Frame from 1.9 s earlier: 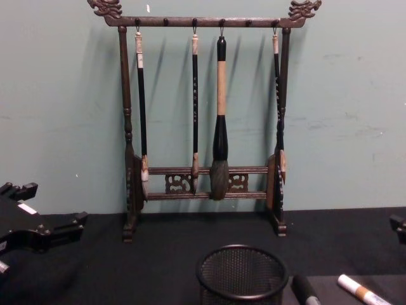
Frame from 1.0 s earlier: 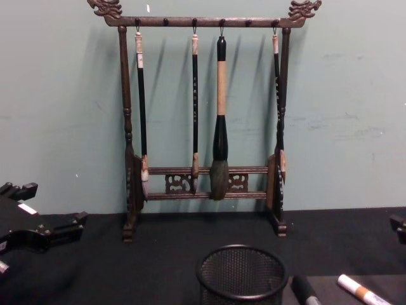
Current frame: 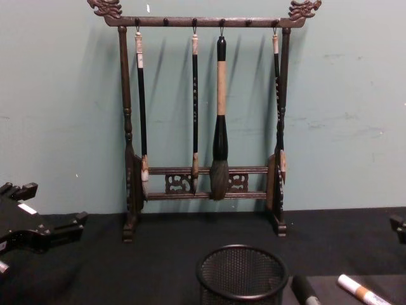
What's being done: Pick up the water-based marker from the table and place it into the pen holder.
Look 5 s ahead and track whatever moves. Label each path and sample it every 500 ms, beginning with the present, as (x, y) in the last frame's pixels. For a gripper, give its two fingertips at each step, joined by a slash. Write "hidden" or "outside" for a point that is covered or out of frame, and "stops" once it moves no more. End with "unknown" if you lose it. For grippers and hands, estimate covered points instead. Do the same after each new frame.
robot's right gripper: (397, 221)/outside (397, 221)/outside (392, 223)/outside (374, 244)/outside (351, 266)/(389, 243) (351, 296)/(385, 270) outside/(387, 286) outside/(388, 286) outside/(389, 287) outside/(390, 290) outside/(388, 291)

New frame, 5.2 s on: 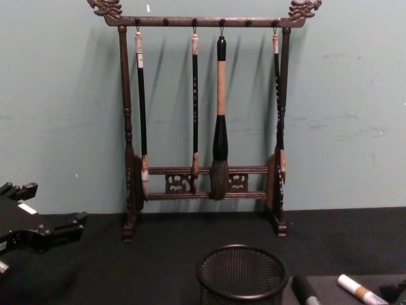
white marker with gold band: (379, 304) (376, 304) (376, 304) (365, 240) (332, 206) (287, 203) (242, 200) (226, 213) (222, 223) (221, 240) (224, 274)
robot's right gripper: outside/(385, 292) outside/(379, 298) (371, 302)/(377, 297) (356, 235)/(363, 231) (317, 157)/(325, 154) (250, 152)/(258, 149) (222, 177)/(230, 174) (211, 196)/(219, 192) (205, 211)/(213, 207) (203, 212)/(213, 207) (190, 216)/(222, 200)

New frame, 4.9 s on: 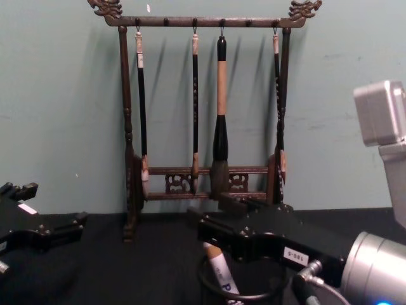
robot's right gripper: (192, 214)/(220, 201) (190, 214)/(234, 194) (245, 191)/(287, 175) (306, 216)/(348, 202) (302, 274)/(343, 251) (296, 298)/(336, 273) (289, 304)/(330, 279) outside/(329, 283) outside/(328, 285) outside/(321, 287) (303, 300)/(314, 293)

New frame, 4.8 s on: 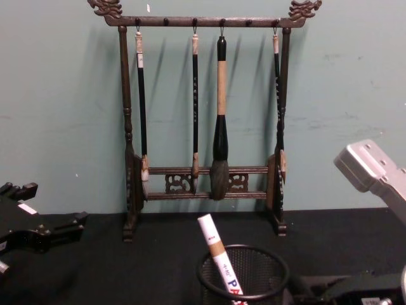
white marker with gold band: (226, 271) (226, 271) (226, 271) (226, 271) (226, 271) (226, 272) (225, 273) (223, 276) (218, 280) stops
grey marker with black caps: (313, 304) (315, 303) (316, 258) (304, 195) (246, 184) (231, 208) (220, 228) (224, 245) (232, 280) stops
robot's right gripper: (299, 302)/(316, 291) (304, 299)/(314, 293) (299, 248)/(309, 244) (287, 164)/(298, 161) (227, 157)/(238, 153) (205, 185)/(215, 182) (198, 202)/(209, 198) (200, 209)/(211, 204) (191, 211)/(215, 201) (182, 215)/(226, 198) (240, 173)/(285, 161)

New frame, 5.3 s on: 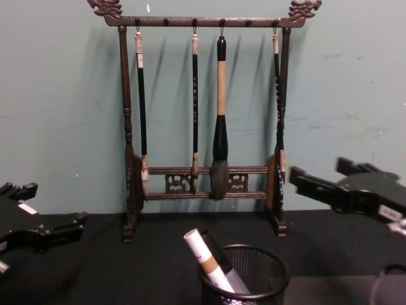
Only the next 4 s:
robot's right gripper: (293, 174)/(339, 163) (343, 209)/(391, 192) (351, 237)/(399, 217) stops

